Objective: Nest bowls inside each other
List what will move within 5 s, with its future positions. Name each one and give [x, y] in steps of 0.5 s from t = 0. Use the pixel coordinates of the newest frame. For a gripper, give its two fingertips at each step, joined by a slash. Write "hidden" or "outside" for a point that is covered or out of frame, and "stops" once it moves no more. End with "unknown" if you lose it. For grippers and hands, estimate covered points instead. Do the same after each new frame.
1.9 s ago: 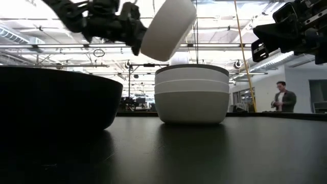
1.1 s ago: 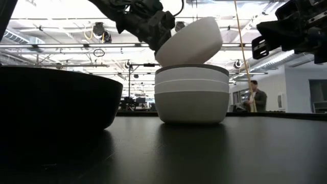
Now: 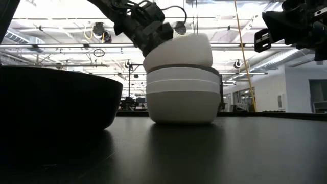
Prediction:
white bowl: [178, 56] [160, 77] [158, 76] [157, 75] [154, 72] [157, 72] [157, 72] [158, 73] stops
gray bowl: [183, 82] [160, 82] [158, 82] [157, 81] [154, 79] [157, 78] [157, 79] stops
white bowl: [183, 86] [160, 86] [158, 86] [156, 86] [154, 85] [156, 85] [157, 86] [158, 85] stops
white bowl: [183, 97] [160, 97] [158, 97] [156, 96] [154, 96] [156, 96] [157, 97] stops
white bowl: [183, 107] [160, 107] [158, 107] [156, 107] [154, 107] [156, 107] [157, 107] stops
left gripper: [161, 68]/[159, 70] [152, 81]/[150, 82] [151, 81]/[149, 82] [151, 80]/[149, 81] [153, 82]/[151, 83] [157, 83]/[155, 84] [156, 83]/[154, 84] [156, 80]/[153, 82] [156, 75]/[152, 78] [157, 64]/[153, 67] [148, 33]/[147, 27]
right gripper: [262, 14]/[266, 12] [262, 17]/[266, 14] [261, 19]/[265, 16] [261, 20]/[265, 17] [261, 21]/[265, 18] [261, 22]/[265, 19] [261, 23]/[265, 20] [261, 24]/[265, 21] stops

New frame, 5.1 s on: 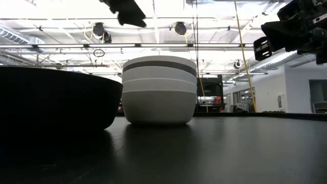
left gripper: [146, 26]/[145, 17] [110, 26]/[109, 17] [96, 50]/[94, 42] [92, 64]/[88, 55] [89, 61]/[82, 51] [81, 47]/[65, 33] [76, 32]/[56, 15] [83, 21]/[61, 2] [89, 50]/[75, 33] [85, 74]/[76, 63] [78, 88]/[65, 85]

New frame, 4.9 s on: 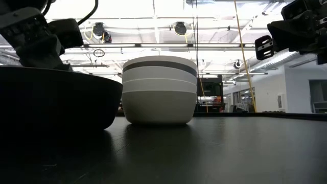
black bowl: [51, 99] [49, 95] [47, 91] [47, 74] [48, 45] [49, 25] [48, 25] [48, 32] [56, 32] [69, 23] [112, 19]
left gripper: [79, 88]/[65, 84] [73, 90]/[64, 88] [68, 91]/[62, 91] [63, 77]/[59, 78] [60, 51]/[57, 53] [58, 33]/[54, 36] [54, 32]/[50, 35] [49, 38]/[46, 41] [52, 38]/[49, 41] [63, 32]/[60, 35] [105, 28]/[102, 31]

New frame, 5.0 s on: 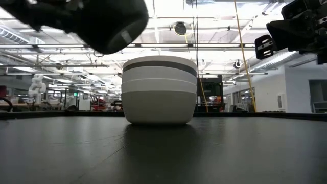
white bowl: [160, 74] [160, 74] [160, 74] [159, 72] [159, 67] [161, 62] stops
black bowl: [112, 19] [152, 32] [156, 42] [156, 52] [160, 63] [161, 59] [161, 55] stops
gray bowl: [159, 79] [159, 79] [159, 79] [159, 79] [159, 75] [161, 71] stops
left gripper: [105, 28]/[102, 31] [146, 41]/[143, 43] [148, 50]/[145, 52] [148, 60]/[145, 62] [151, 68]/[148, 71] [155, 63]/[151, 66] [158, 61]/[149, 64] [160, 49]/[151, 54] [169, 28]/[159, 35] [146, 10]/[147, 19] [119, 29]/[120, 35]
right gripper: [267, 25]/[271, 21] [267, 25]/[271, 21] [267, 26]/[271, 23] [267, 26]/[271, 23] [267, 27]/[271, 24] [267, 27]/[271, 24] [267, 27]/[271, 24] [267, 27]/[271, 24] [266, 28]/[270, 25] [274, 17]/[278, 14] [263, 25]/[266, 22]

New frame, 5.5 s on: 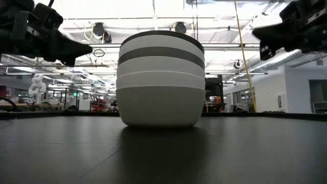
left gripper: [92, 48]/[92, 51] [93, 49]/[93, 51] [88, 42]/[88, 45] [80, 30]/[80, 32] [74, 21]/[74, 24] [78, 27]/[78, 29] [80, 33]/[80, 35] [78, 33]/[78, 35] [78, 34]/[78, 36] stops
right gripper: [252, 32]/[254, 29] [249, 42]/[250, 39] [250, 39]/[252, 36] [251, 31]/[253, 29] [251, 29]/[253, 26] [246, 33]/[248, 31] [248, 35]/[250, 32] [250, 35]/[252, 33] stops

